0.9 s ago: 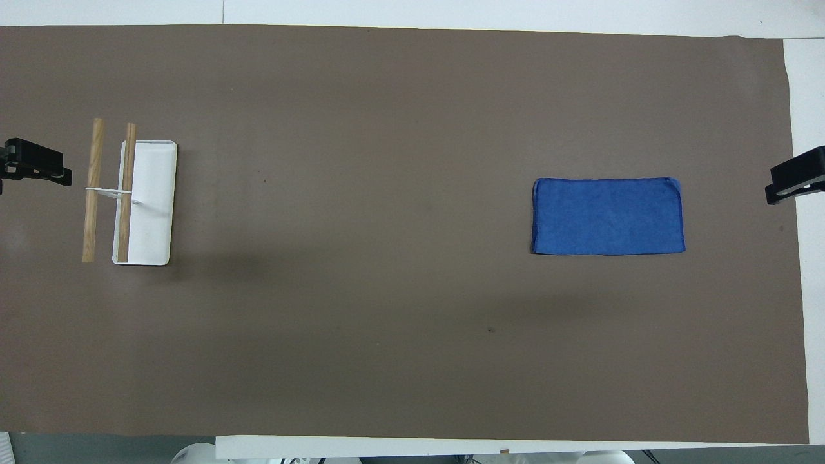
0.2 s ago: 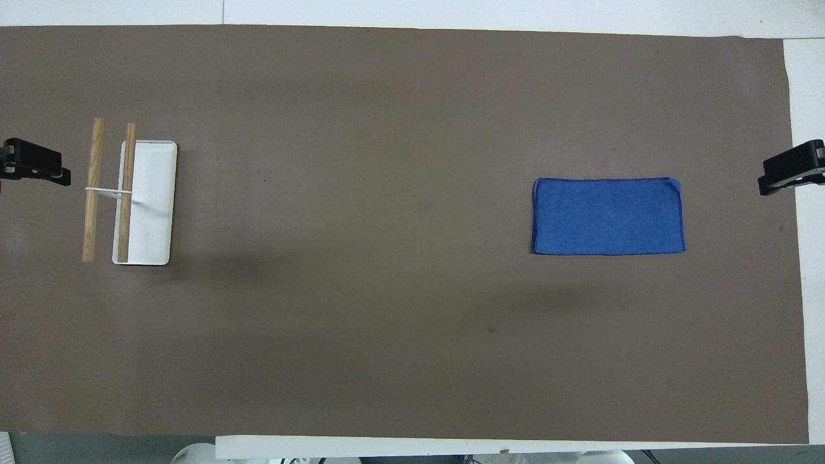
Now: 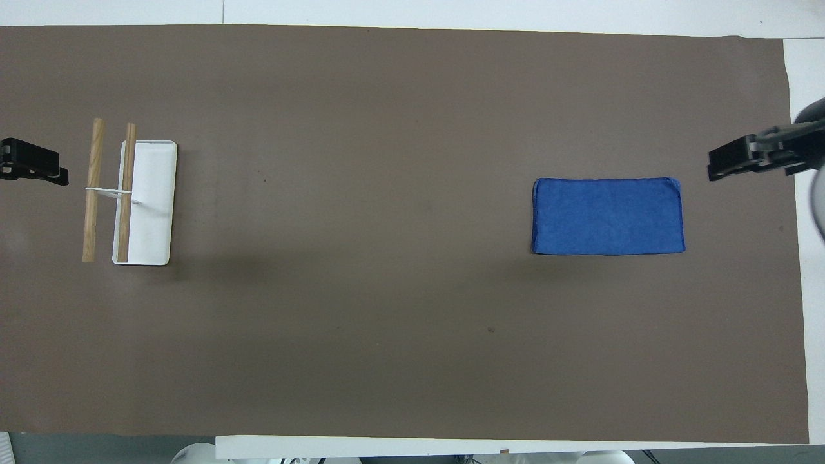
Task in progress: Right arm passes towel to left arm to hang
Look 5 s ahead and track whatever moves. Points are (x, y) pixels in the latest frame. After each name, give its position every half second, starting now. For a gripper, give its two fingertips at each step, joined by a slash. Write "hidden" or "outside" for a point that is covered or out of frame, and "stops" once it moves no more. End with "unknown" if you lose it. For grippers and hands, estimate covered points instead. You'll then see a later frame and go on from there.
blue towel: (608, 215) (608, 215) (608, 215) (607, 215) (605, 212) (532, 191) (422, 205) (345, 205) (313, 202) stops
robot's left gripper: (59, 177)/outside (59, 178)/outside (59, 178)/outside (59, 178)/outside (59, 179)/outside (57, 185)/outside (107, 179)/(49, 204) (221, 163)/(183, 210) (273, 176)/(238, 219) (294, 178)/(271, 207) (289, 187)/(288, 188)
robot's right gripper: (787, 168)/(715, 173) (632, 190)/(584, 190) (621, 203)/(578, 204) (620, 211)/(584, 212) (601, 210)/(598, 210) (543, 181)/(541, 180) (430, 185)/(429, 183) (358, 175)/(357, 173) (338, 183)/(338, 181) stops

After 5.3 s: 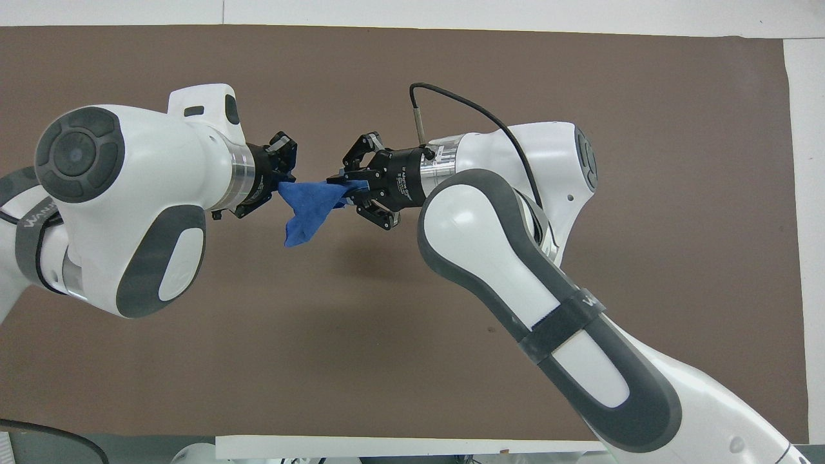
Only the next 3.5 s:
blue towel: (311, 208) (240, 171) (149, 170) (120, 168) (97, 168) (94, 171) (105, 169) (123, 168)
robot's left gripper: (283, 174)/(282, 175) (204, 148)/(204, 149) (110, 140)/(109, 141) (46, 147)/(45, 148) (7, 160)/(6, 160) outside (32, 158)/(31, 159) (31, 156)/(9, 173)
robot's right gripper: (336, 197)/(330, 179) (453, 195)/(412, 160) (680, 168)/(618, 167) (823, 180)/(737, 190) outside/(752, 206) (803, 218)/(729, 225) stops

